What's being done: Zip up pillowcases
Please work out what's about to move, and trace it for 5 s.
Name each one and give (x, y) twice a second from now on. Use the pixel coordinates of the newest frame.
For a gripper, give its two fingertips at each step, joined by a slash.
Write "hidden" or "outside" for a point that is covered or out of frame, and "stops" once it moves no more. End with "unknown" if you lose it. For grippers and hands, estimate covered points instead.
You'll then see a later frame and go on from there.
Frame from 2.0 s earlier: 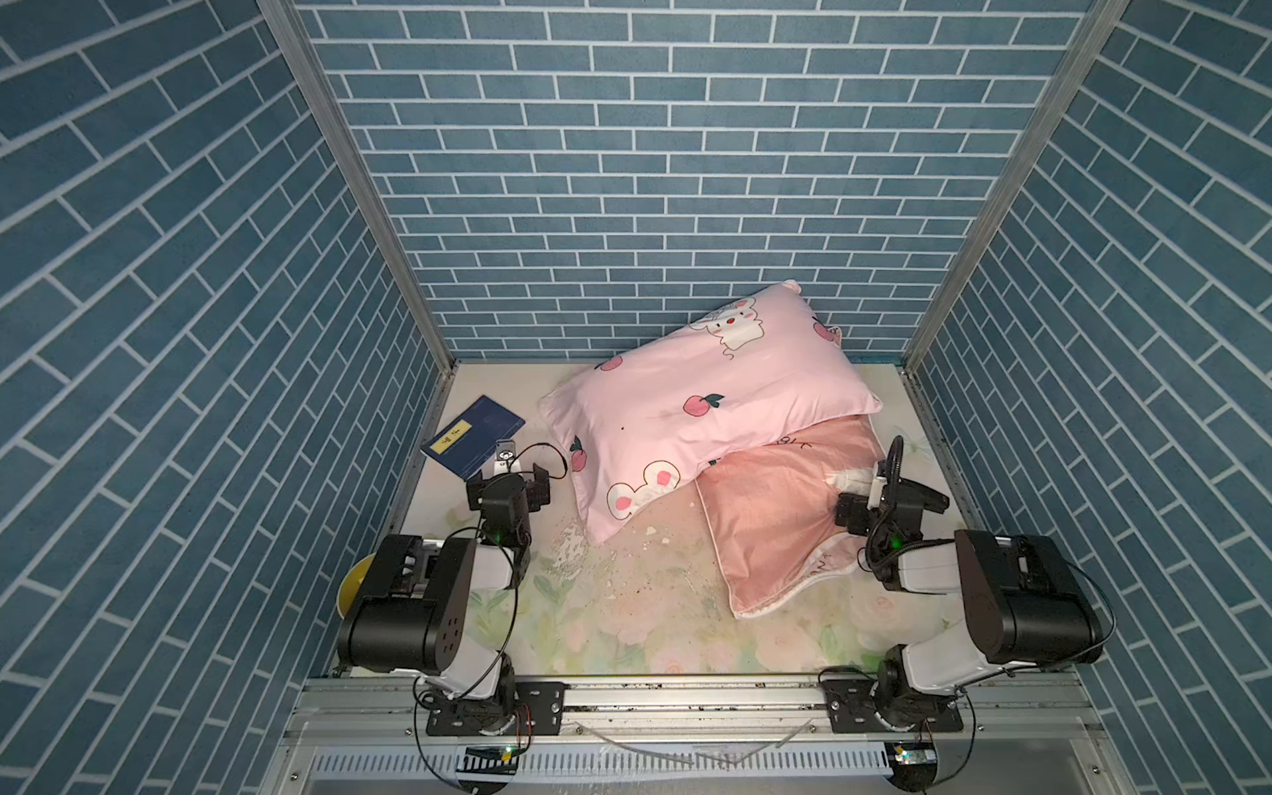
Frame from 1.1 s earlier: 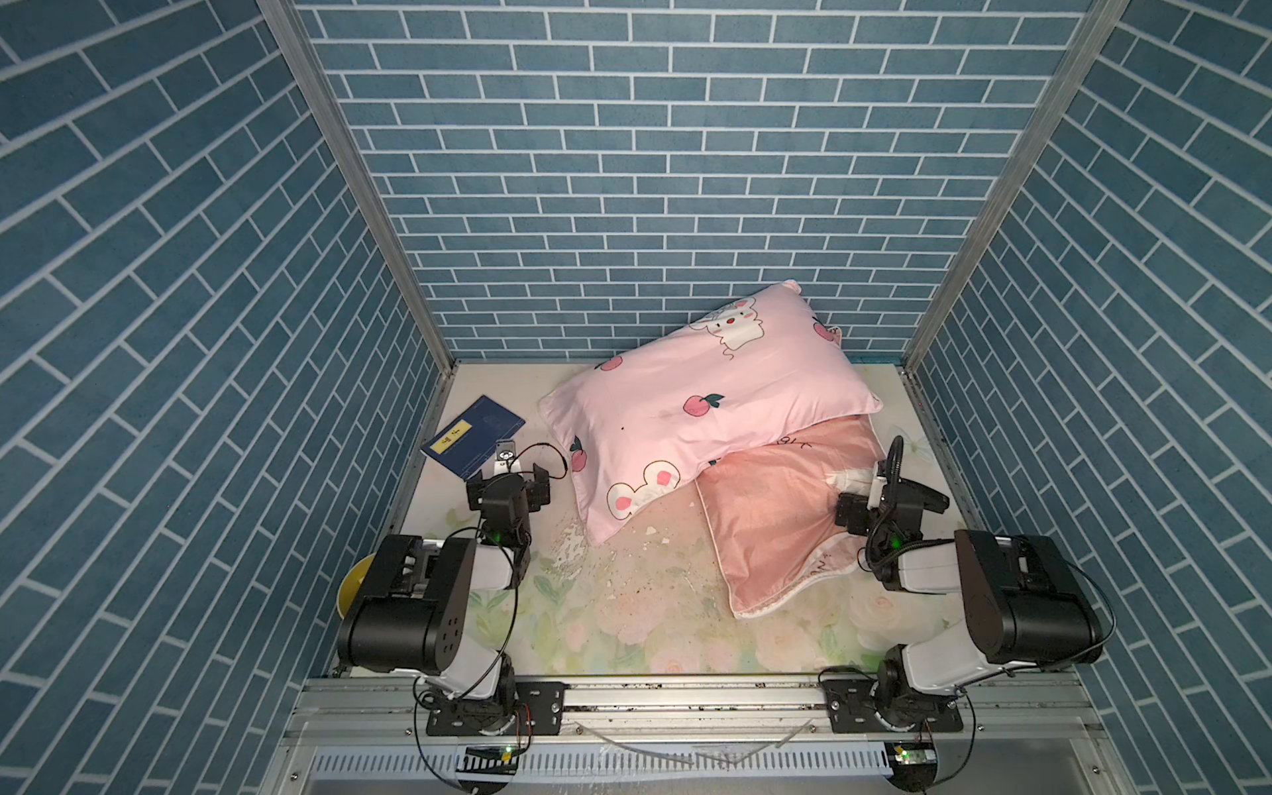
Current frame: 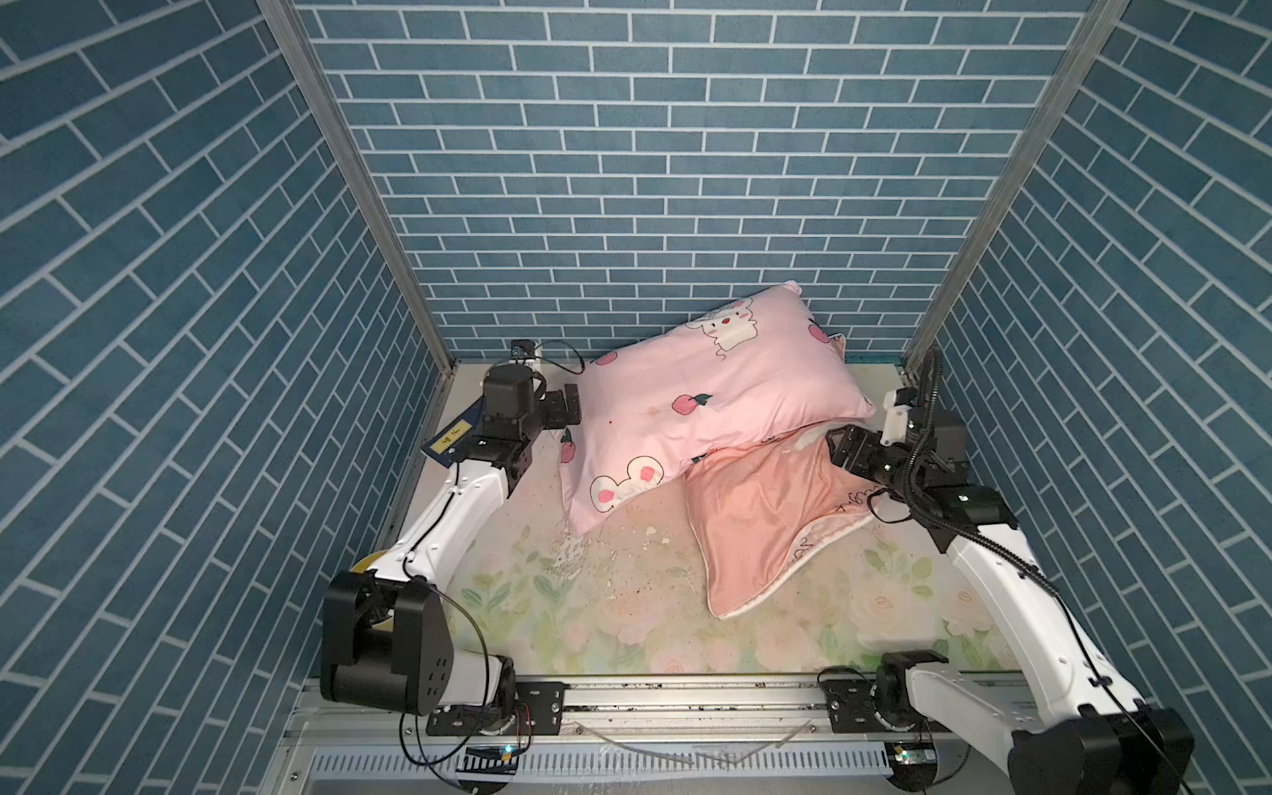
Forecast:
light pink cartoon pillow: (700, 396) (700, 397) (700, 397) (701, 399) (705, 405) (707, 407) (683, 415) (630, 435) (613, 449) (604, 459) (604, 459)
salmon feather-print pillow: (775, 473) (783, 493) (783, 493) (783, 493) (788, 496) stops
left gripper: (568, 386)/(574, 413) (604, 374)/(606, 405) (634, 347)/(629, 374) (667, 335)/(654, 359) (677, 346)/(663, 366) (673, 362)/(664, 376) (649, 359)/(642, 370) (574, 407)/(568, 415) (564, 424)/(558, 432) (564, 420)/(551, 436) (612, 418)/(612, 451)
right gripper: (827, 433)/(833, 461) (761, 407)/(777, 437) (719, 423)/(737, 444) (726, 432)/(735, 447) (734, 440)/(739, 449) (735, 443)/(739, 449) (731, 426)/(735, 433) (694, 386)/(698, 392) (670, 400)/(673, 406) (676, 407)/(680, 415) (698, 470)/(703, 479)

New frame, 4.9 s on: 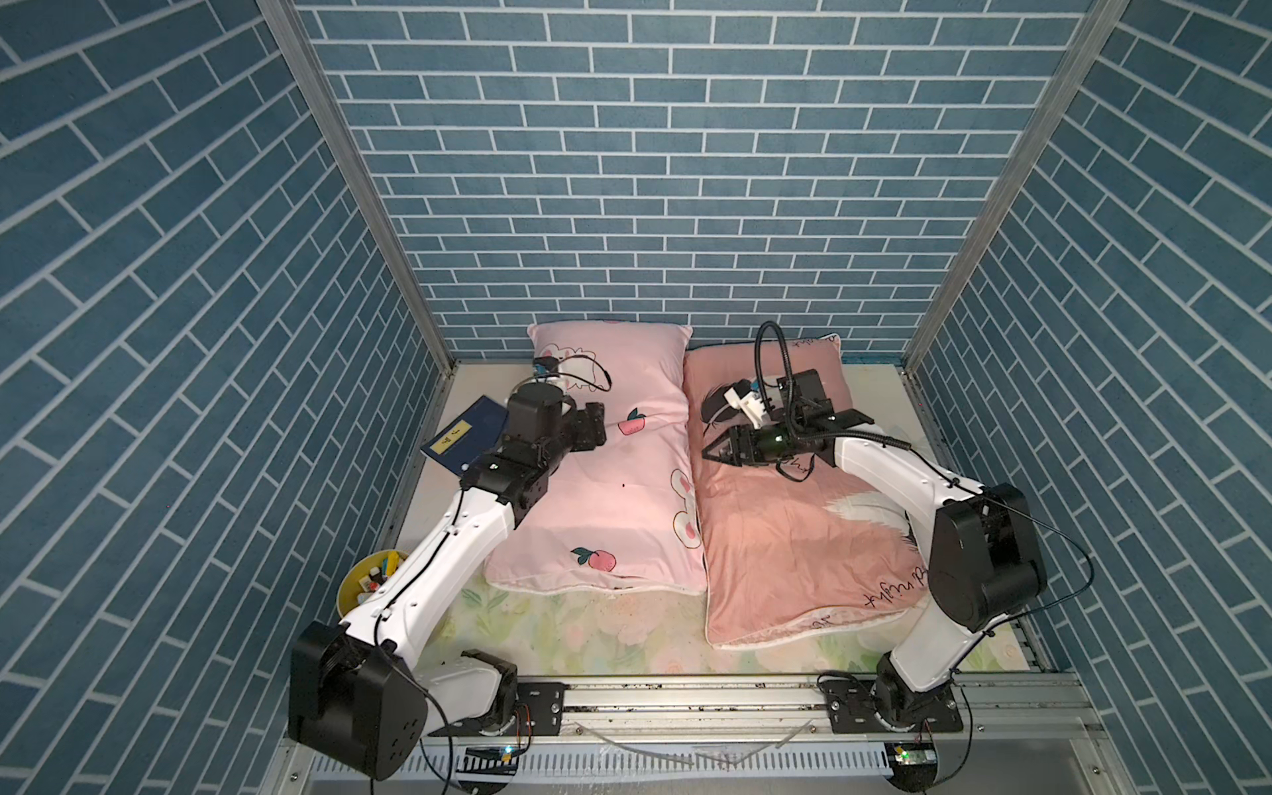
left gripper: (600, 407)/(600, 441) (645, 448)/(643, 477) (652, 446)/(650, 472) (652, 443)/(650, 469) (648, 442)/(647, 470) (639, 441)/(639, 472) (640, 459)/(637, 491) (675, 538)/(663, 560) (694, 545)/(686, 557) stops
right gripper: (704, 449)/(708, 459) (681, 526)/(689, 536) (682, 547)/(690, 555) (678, 584)/(688, 592) (684, 590)/(691, 596) (689, 589)/(693, 594) (694, 586)/(696, 591) (695, 574)/(699, 580) (691, 555)/(695, 559) stops

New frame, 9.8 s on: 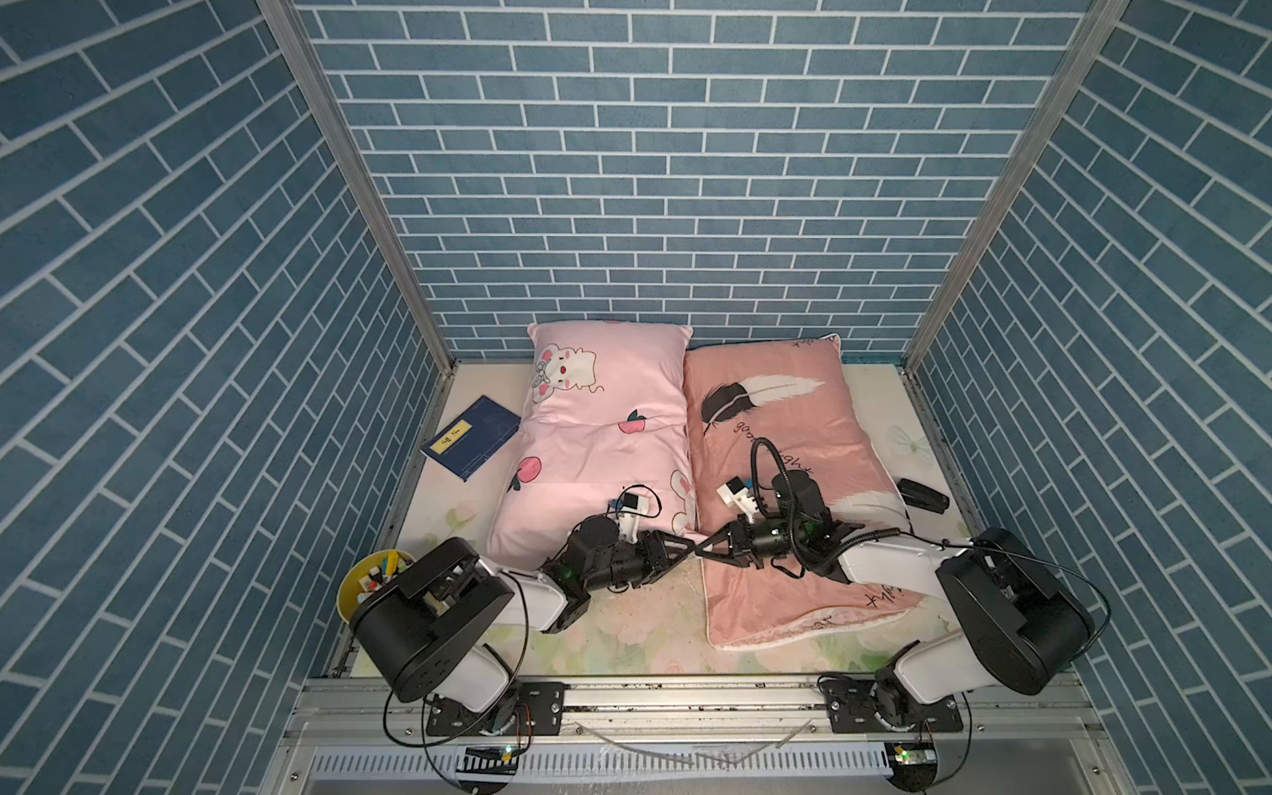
left gripper: (698, 541)/(692, 549) (698, 539)/(693, 547) (698, 539)/(694, 547) (698, 540)/(695, 547) (698, 543)/(696, 548) (698, 545)/(696, 549) (698, 545)/(696, 549) (698, 545)/(696, 549) (696, 545)/(694, 549) (683, 547)/(681, 551) (649, 558)/(647, 562)
right gripper: (694, 547)/(698, 551) (695, 548)/(699, 552) (696, 549)/(700, 553) (698, 550)/(701, 554) (702, 549)/(704, 553) (704, 547)/(706, 551) (704, 546)/(706, 550) (704, 545)/(706, 549) (704, 544)/(706, 548) (707, 538)/(709, 542) (715, 513)/(717, 517)

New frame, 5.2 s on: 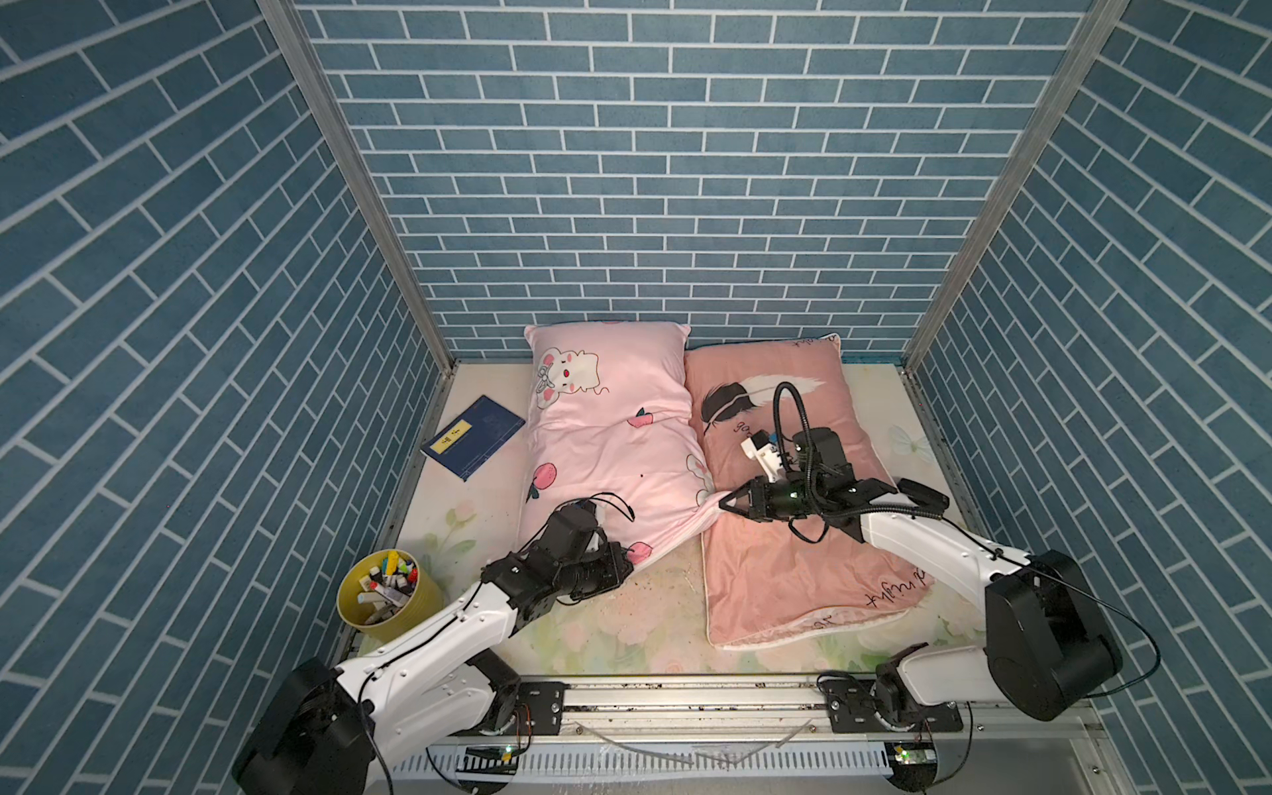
light pink cartoon pillow: (612, 445) (620, 445) (622, 445) (622, 445) (624, 459) (622, 459) (585, 455) stops
salmon feather-print pillow: (793, 497) (795, 495) (795, 493) (795, 493) (795, 495) (795, 495) (784, 493) (763, 474) (758, 462) stops
left gripper: (634, 564)/(632, 568) (608, 577)/(606, 581) (588, 584)/(586, 588) (571, 581)/(570, 585) (597, 488)/(594, 517) (710, 476)/(700, 506) (651, 473)/(645, 501) (772, 466)/(762, 490) (775, 452)/(770, 469) (768, 444)/(768, 459) (761, 438)/(762, 452)
right gripper: (719, 501)/(721, 505) (733, 480)/(734, 484) (735, 466)/(737, 470) (734, 467)/(735, 471) (758, 460)/(771, 477) (854, 472)/(847, 499) (822, 479)/(812, 499) (793, 460)/(816, 478) (825, 489)/(846, 510) (815, 512)/(840, 537) (806, 534)/(834, 558)

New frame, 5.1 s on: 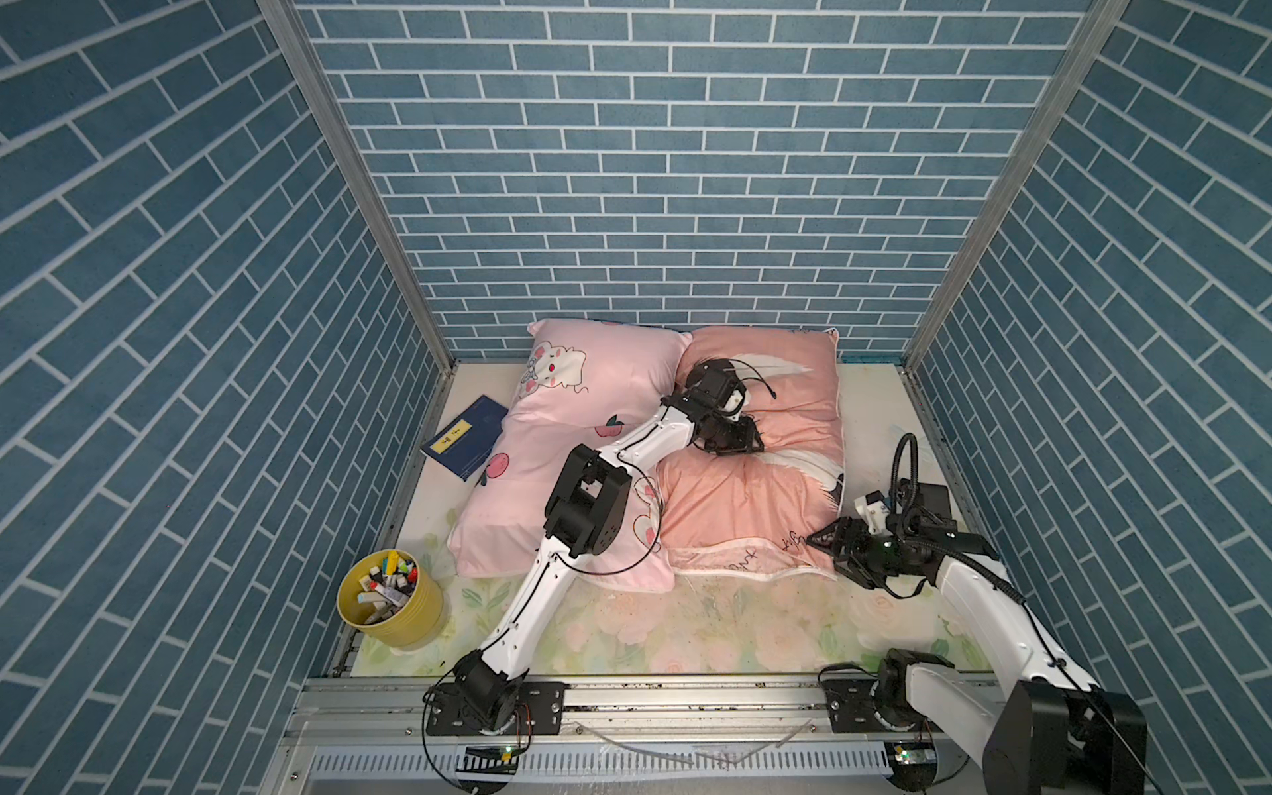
left gripper: (759, 437)/(761, 451) (759, 435)/(759, 449) (758, 435)/(760, 449) (757, 431)/(754, 443) (759, 448)/(749, 462) (805, 491)/(795, 503) (809, 491)/(799, 503) (809, 491)/(797, 503) (809, 493)/(799, 503) (805, 497)/(801, 503) (801, 501)/(799, 505)
right gripper: (805, 539)/(833, 562) (810, 556)/(830, 574) (816, 562)/(827, 573) (822, 555)/(826, 561) (816, 534)/(820, 538) (808, 509)/(812, 513) (803, 499)/(807, 503) stops

